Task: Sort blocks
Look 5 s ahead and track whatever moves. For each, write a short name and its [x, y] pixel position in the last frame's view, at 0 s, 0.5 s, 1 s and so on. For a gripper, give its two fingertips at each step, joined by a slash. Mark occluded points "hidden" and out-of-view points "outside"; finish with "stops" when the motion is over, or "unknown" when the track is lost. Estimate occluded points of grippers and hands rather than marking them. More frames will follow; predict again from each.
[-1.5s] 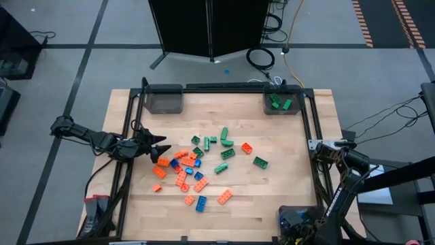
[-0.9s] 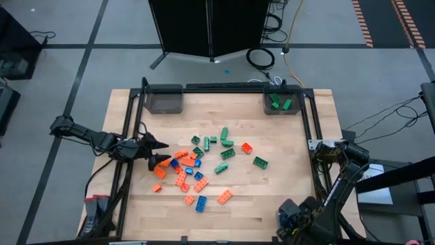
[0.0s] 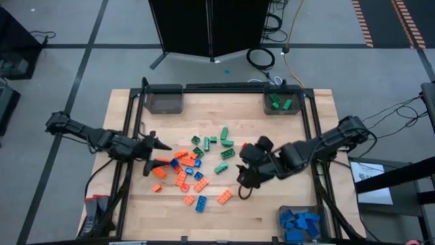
orange brick: [163, 162] hidden hidden hidden hidden hidden hidden hidden hidden hidden [164, 140]
robot's left gripper: [171, 150]/[170, 163] [170, 151]/[175, 160] [172, 154]/[178, 163] [171, 154]/[178, 164] [175, 155]/[180, 167] [175, 157]/[177, 170] [175, 158]/[177, 171] [176, 159]/[177, 172] [176, 160]/[177, 172] [169, 166]/[174, 175] [167, 165]/[173, 174]
robot's right gripper: [238, 165]/[244, 154] [242, 164]/[248, 152] [244, 163]/[250, 152] [245, 164]/[251, 152] [246, 164]/[252, 152] [246, 164]/[252, 152] [246, 164]/[252, 152] [246, 164]/[252, 152] [246, 164]/[252, 152] [247, 163]/[252, 151] [250, 164]/[256, 153]

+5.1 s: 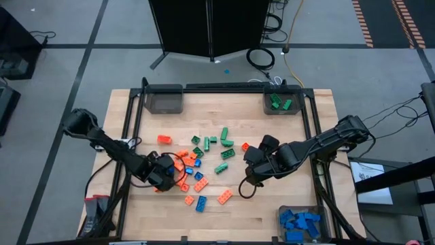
small blue brick: [171, 171] [172, 170] [178, 161] [190, 135] [197, 114] [201, 112] [203, 111] [203, 110] stops
robot's left gripper: [167, 165]/[173, 174] [168, 168]/[171, 173] [176, 163]/[179, 167] [190, 126]/[193, 131] [199, 115]/[199, 119] [206, 114]/[206, 119] [205, 111]/[205, 115] [205, 111]/[205, 115] [208, 112]/[208, 116] stops
robot's right gripper: [250, 164]/[255, 153] [249, 164]/[254, 152] [237, 141]/[241, 128] [219, 129]/[222, 113] [226, 131]/[227, 114] [212, 130]/[214, 114] [208, 123]/[211, 106] [204, 120]/[208, 103] [204, 119]/[208, 102] [204, 117]/[208, 102] [205, 113]/[207, 105]

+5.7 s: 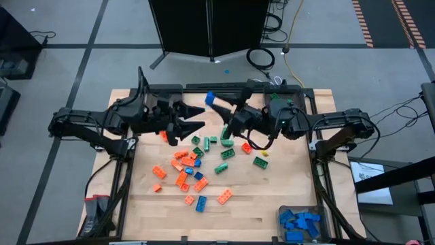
small blue brick: [210, 99] [249, 137] [287, 189] [290, 219] [290, 222] stops
robot's left gripper: [204, 109]/[205, 122] [181, 102]/[188, 114] [177, 107]/[185, 120] [176, 112]/[185, 125] [175, 116]/[185, 128] [183, 134]/[186, 150] [187, 154]/[187, 170] [190, 160]/[188, 174] [190, 164]/[187, 177] [192, 166]/[189, 178] [190, 168]/[188, 177]
robot's right gripper: [210, 101]/[213, 94] [250, 142]/[251, 135] [288, 193]/[290, 187] [297, 221]/[299, 216] [297, 223]/[299, 213] [295, 216]/[298, 206] [296, 212]/[299, 202] [297, 211]/[300, 201] stops

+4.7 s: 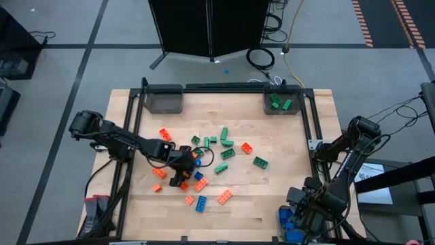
small blue brick: hidden hidden hidden [206, 144] [219, 109] [215, 103] [212, 98] [209, 94] [210, 94] [211, 96] [214, 99]
robot's left gripper: [192, 166]/[189, 178] [190, 169]/[188, 175] [190, 167]/[189, 171] [208, 142]/[209, 146] [218, 104]/[219, 107] [211, 93]/[208, 95] stops
robot's right gripper: [297, 210]/[301, 200] [298, 208]/[302, 198] [291, 201]/[294, 191] [261, 161]/[265, 152] [251, 117]/[256, 108] [225, 111]/[229, 98] [213, 107]/[218, 94] [211, 103]/[217, 88] [209, 102]/[215, 86] [206, 101]/[211, 88] [207, 98]/[210, 91]

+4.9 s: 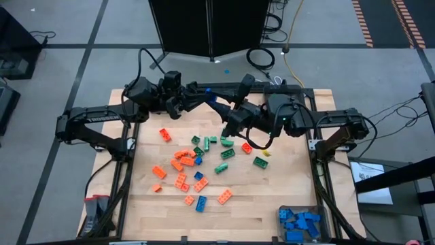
small blue brick: [211, 96] [227, 113] [244, 129] [260, 146] [281, 197] [285, 216] hidden hidden hidden hidden hidden
robot's left gripper: [213, 94]/[211, 96] [214, 92]/[209, 97] [196, 76]/[193, 84] [185, 78]/[186, 85] [187, 83]/[189, 90] [185, 80]/[188, 86] [185, 84]/[188, 90] [188, 118]/[191, 126] [190, 142]/[196, 150] [193, 154]/[200, 162] [192, 152]/[199, 159]
robot's right gripper: [207, 99]/[210, 91] [208, 97]/[210, 89] [214, 96]/[217, 89] [255, 149]/[258, 142] [290, 202]/[293, 196] [295, 225]/[298, 219] [294, 226]/[299, 216] [285, 209]/[291, 199] [283, 200]/[289, 190] [280, 197]/[286, 186] [279, 197]/[284, 186]

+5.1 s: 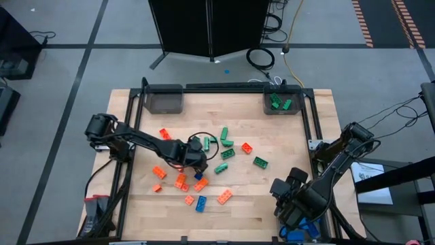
robot's left gripper: [192, 153]/[200, 159] [196, 150]/[203, 158] [194, 156]/[201, 163] [197, 158]/[203, 166] [197, 157]/[204, 166] [198, 161]/[203, 167] [205, 162]/[207, 165] [223, 137]/[225, 139] [228, 131]/[228, 134] [227, 134]/[225, 137] [226, 135]/[225, 139]
robot's right gripper: [279, 197]/[284, 186] [279, 197]/[284, 186] [280, 198]/[285, 187] [279, 197]/[283, 186] [280, 197]/[284, 186] [282, 200]/[286, 189] [270, 193]/[275, 182] [251, 161]/[259, 148] [240, 157]/[247, 138] [226, 149]/[233, 128] [213, 147]/[218, 129]

